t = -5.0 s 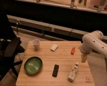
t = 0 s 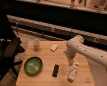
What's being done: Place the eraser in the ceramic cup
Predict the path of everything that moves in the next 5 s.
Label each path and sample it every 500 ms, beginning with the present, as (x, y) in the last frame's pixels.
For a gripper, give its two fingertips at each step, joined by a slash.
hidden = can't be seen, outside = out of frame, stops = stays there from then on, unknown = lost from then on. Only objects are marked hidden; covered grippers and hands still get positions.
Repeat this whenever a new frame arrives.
robot's right gripper: (69, 66)/(64, 54) (68, 67)/(62, 56) (67, 68)/(60, 58) (65, 69)/(59, 59) (64, 70)/(57, 60) (64, 70)/(56, 60) (63, 70)/(55, 61) (63, 70)/(55, 61) (62, 70)/(55, 62) stops

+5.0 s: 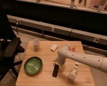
black rectangular eraser: (56, 71) (55, 69) (55, 67) (55, 65) (54, 63) (54, 61) (54, 59) (54, 57) (53, 55) (53, 53) (53, 52)
robot's right gripper: (62, 71)/(54, 62) (62, 72)/(52, 66) (59, 72)/(53, 69) (56, 70)/(56, 70) (56, 68)/(55, 67) (55, 65)/(55, 65) (55, 61)/(55, 61) (55, 59)/(54, 59) (54, 56)/(54, 56) (54, 53)/(53, 53) (53, 51)/(53, 50)

